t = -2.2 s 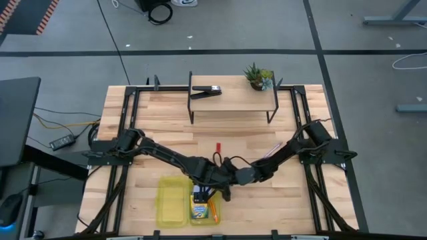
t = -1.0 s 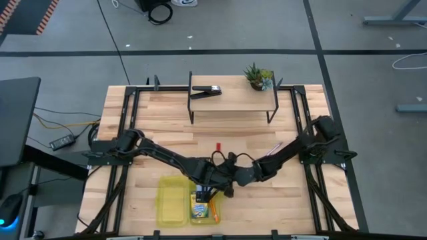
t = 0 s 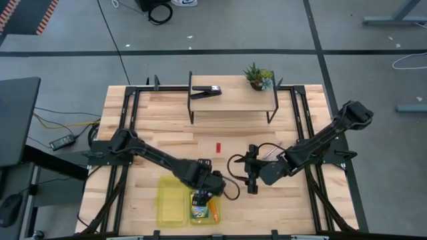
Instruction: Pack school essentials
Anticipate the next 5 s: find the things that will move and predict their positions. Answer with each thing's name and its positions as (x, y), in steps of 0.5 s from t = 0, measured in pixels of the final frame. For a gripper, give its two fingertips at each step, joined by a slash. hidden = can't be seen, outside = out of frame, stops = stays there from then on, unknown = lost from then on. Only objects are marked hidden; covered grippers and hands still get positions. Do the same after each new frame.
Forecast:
lavender sticky note pad: hidden (206, 183) hidden hidden (209, 192) (209, 194) hidden hidden (209, 194) stops
robot's left gripper: (208, 176)/(206, 194) (208, 174)/(207, 193) (204, 185)/(202, 204) (206, 185)/(204, 204) (210, 185)/(207, 204) (210, 187)/(207, 206) (208, 185)/(207, 205) (209, 178)/(206, 197) (215, 166)/(211, 183) (221, 152)/(218, 165) (232, 147)/(231, 157)
robot's right gripper: (233, 176)/(234, 162) (219, 183)/(223, 170) (215, 190)/(218, 178) (209, 194)/(212, 181) (205, 191)/(208, 178) (205, 191)/(207, 179) (209, 187)/(211, 174) (220, 179)/(222, 166) (241, 173)/(243, 160) (253, 163)/(254, 151) (253, 151)/(255, 138)

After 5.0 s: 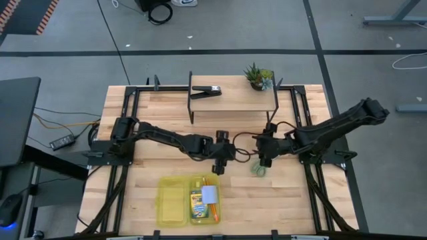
robot's left gripper: (232, 147)/(231, 157) (238, 139)/(240, 147) (233, 135)/(236, 142) (216, 132)/(217, 138) (200, 136)/(201, 140) (187, 130)/(188, 132) stops
robot's right gripper: (253, 151)/(255, 138) (249, 155)/(252, 144) (253, 163)/(253, 150) (251, 164)/(250, 151) (259, 168)/(255, 156) (265, 173)/(259, 163) (260, 176)/(253, 166) (258, 177)/(253, 168) (257, 176)/(254, 170) stops

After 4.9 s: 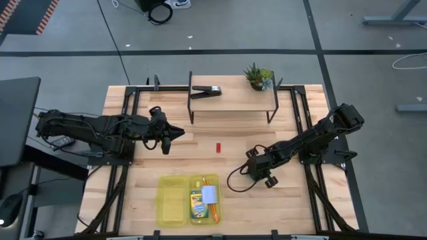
green scissors: hidden (242, 167) (232, 155) (223, 137) (216, 141) (209, 157) (208, 174) (208, 188) (210, 186) (210, 188) (211, 191)
robot's left gripper: (184, 130)/(185, 132) (183, 129)/(183, 131) (174, 122)/(175, 125) (174, 113)/(175, 115) (173, 112)/(174, 113) (171, 123)/(170, 124) (170, 127)/(170, 128) stops
robot's right gripper: (255, 176)/(252, 173) (243, 176)/(241, 172) (220, 156)/(221, 150) (216, 132)/(217, 128) (210, 129)/(213, 127) (204, 148)/(207, 148) (193, 165)/(196, 164) (203, 180)/(207, 180) (207, 176)/(211, 176) (205, 181)/(209, 180) (206, 183)/(211, 183)

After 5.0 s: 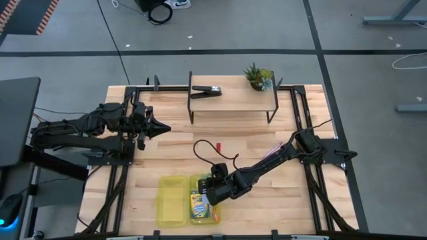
robot's left gripper: (171, 128)/(171, 128) (171, 128)/(171, 128) (171, 128)/(171, 129) (171, 126)/(171, 126) (171, 121)/(171, 122) (170, 121)/(170, 121) (169, 117)/(169, 117) (170, 115)/(170, 116) (171, 115)/(172, 115) stops
robot's right gripper: (206, 183)/(211, 183) (205, 185)/(212, 184) (223, 175)/(230, 174) (249, 171)/(252, 169) (259, 156)/(261, 153) (258, 156)/(260, 152) (257, 156)/(259, 152) (256, 154)/(258, 150) (256, 160)/(258, 156) (253, 169)/(254, 166) (239, 165)/(240, 161)

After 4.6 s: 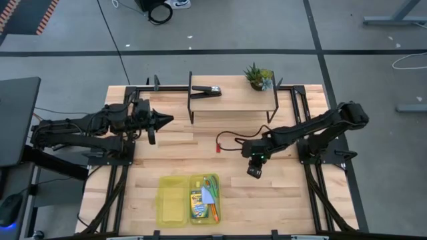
purple pen: hidden hidden (272, 151) (272, 151) (272, 151) (272, 151) hidden hidden hidden hidden (258, 152)
robot's right gripper: (250, 169)/(251, 166) (238, 165)/(239, 161) (242, 163)/(243, 159) (248, 160)/(247, 156) (262, 160)/(259, 155) (269, 159)/(265, 154) (275, 154)/(271, 149) (277, 151)/(273, 146) (274, 150)/(273, 148) (272, 151)/(271, 150) (264, 153)/(264, 151)

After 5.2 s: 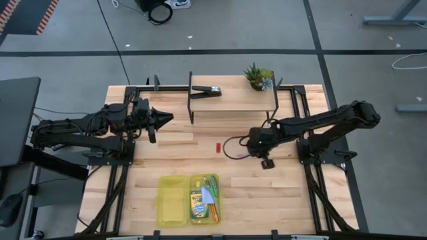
purple pen: (258, 152) (224, 162) (213, 183) (216, 190) (218, 195) stops
robot's right gripper: (253, 157)/(253, 155) (227, 168)/(227, 167) (213, 189)/(214, 189) (213, 197)/(214, 198) (216, 202)/(218, 202) (213, 199)/(220, 199) (217, 174)/(224, 174) (217, 143)/(224, 142) (215, 137)/(225, 136) (213, 143)/(222, 142) (199, 149)/(208, 147)

